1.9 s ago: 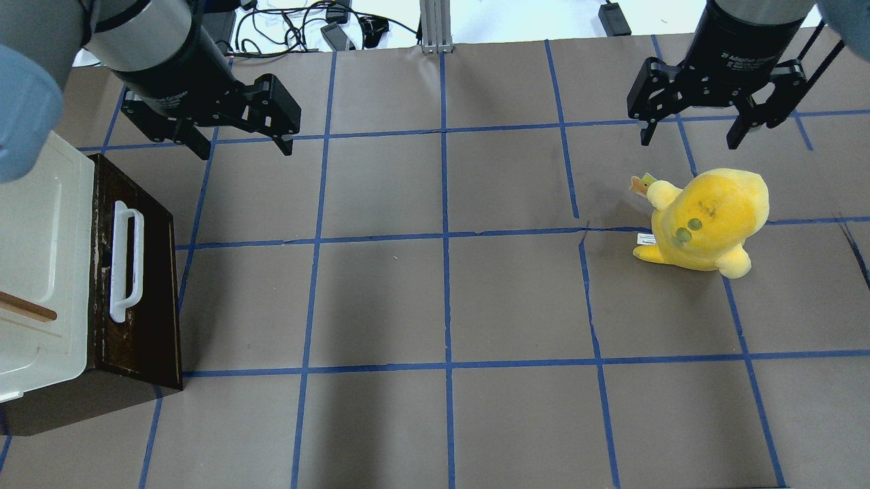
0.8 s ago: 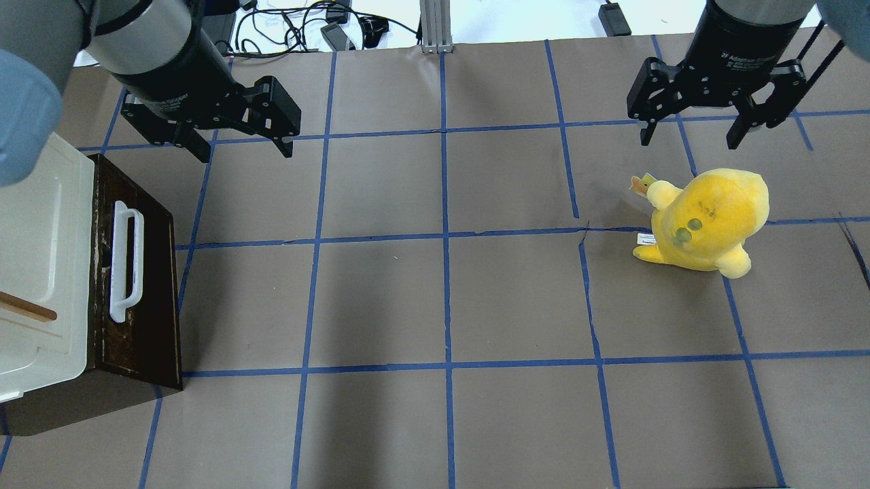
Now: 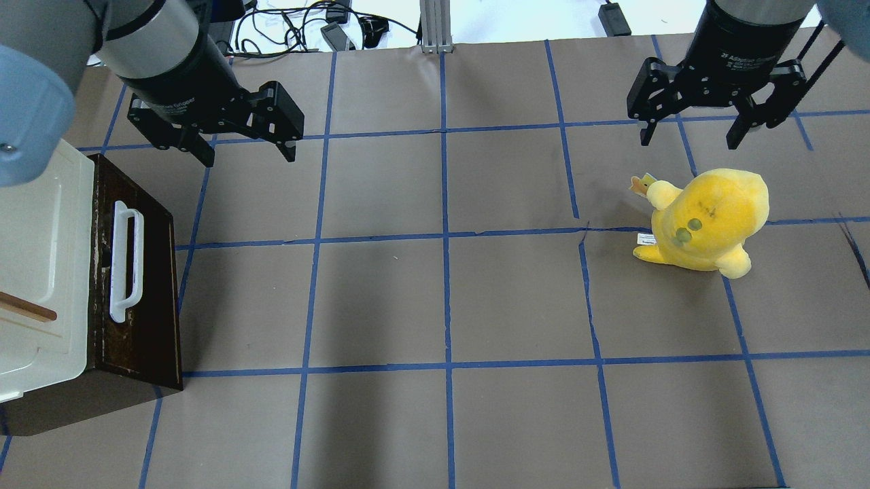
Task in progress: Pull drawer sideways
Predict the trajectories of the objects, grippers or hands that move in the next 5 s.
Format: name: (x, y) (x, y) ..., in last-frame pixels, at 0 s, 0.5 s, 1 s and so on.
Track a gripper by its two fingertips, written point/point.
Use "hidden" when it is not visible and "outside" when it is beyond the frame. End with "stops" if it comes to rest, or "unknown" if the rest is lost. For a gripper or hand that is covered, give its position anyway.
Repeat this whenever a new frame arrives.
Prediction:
robot's left gripper: (217, 162)/(291, 156) (256, 186)/(325, 184) (258, 231)/(320, 235) (201, 261)/(256, 283) (171, 242)/(216, 276) (142, 238)/(183, 277) (123, 235)/(165, 275) (116, 238)/(156, 274) (117, 244)/(158, 275) (124, 254)/(144, 269) (125, 256)/(138, 266)

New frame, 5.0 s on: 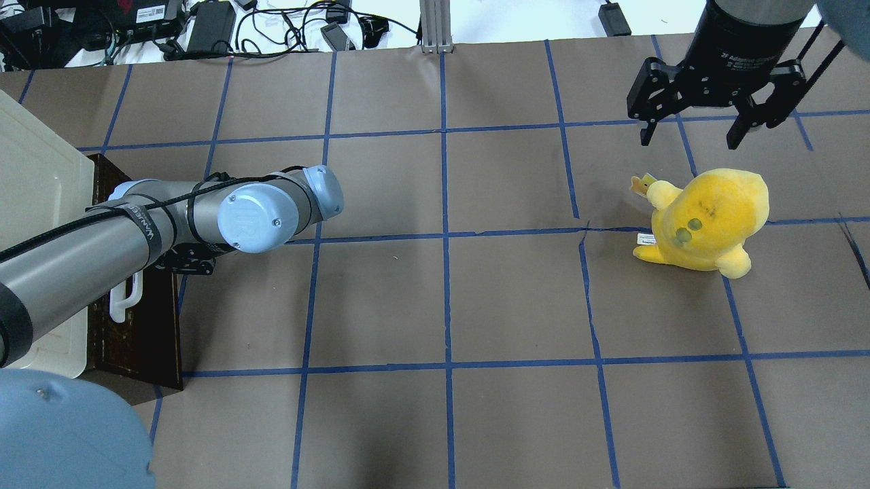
brown wooden drawer with white handle: (125, 268) (125, 268) (126, 268) (128, 268) (130, 268) (133, 268) (136, 268) (138, 267) stops
robot's left gripper: (125, 256)/(138, 266) (126, 256)/(137, 265) (129, 255)/(140, 264) (136, 253)/(147, 263) (142, 251)/(152, 261) (149, 250)/(159, 259) (156, 249)/(166, 258) (162, 249)/(172, 258) (166, 248)/(175, 258) stops

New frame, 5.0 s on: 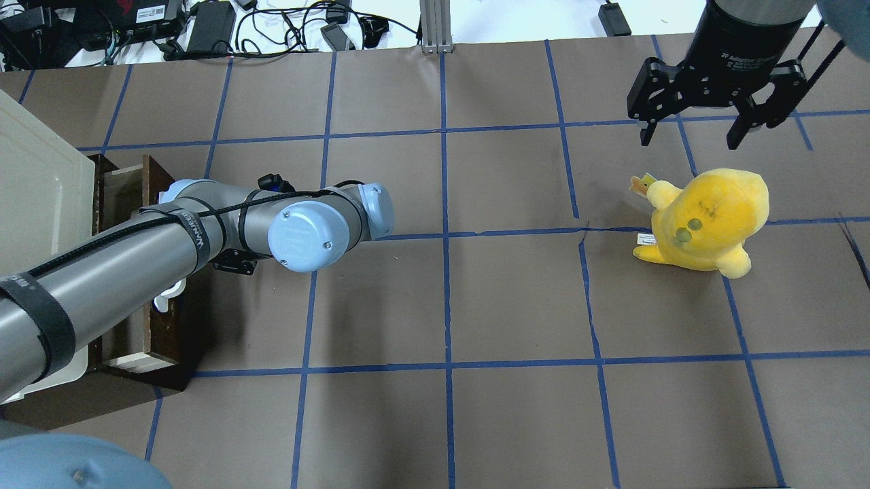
robot's left gripper: (171, 247)/(181, 256) (174, 247)/(183, 256) (178, 245)/(187, 254) (183, 241)/(193, 250) (186, 240)/(194, 250) (190, 238)/(198, 247) (194, 237)/(203, 246) (197, 237)/(206, 247) (202, 237)/(210, 247) (204, 236)/(212, 246) (199, 222)/(225, 253)

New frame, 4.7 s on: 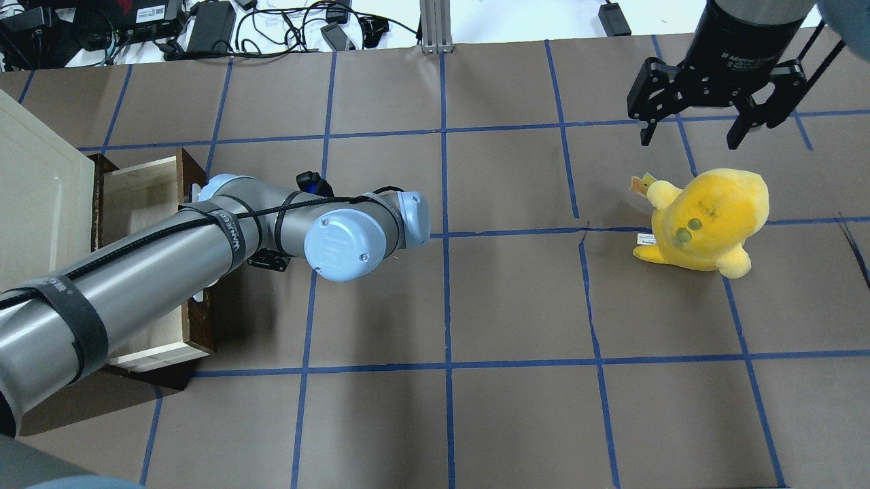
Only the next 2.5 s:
robot's left gripper: (204, 233)/(215, 247) (196, 214)/(231, 251) (218, 209)/(272, 238) (242, 196)/(313, 210) (226, 179)/(303, 182) (223, 184)/(301, 186)

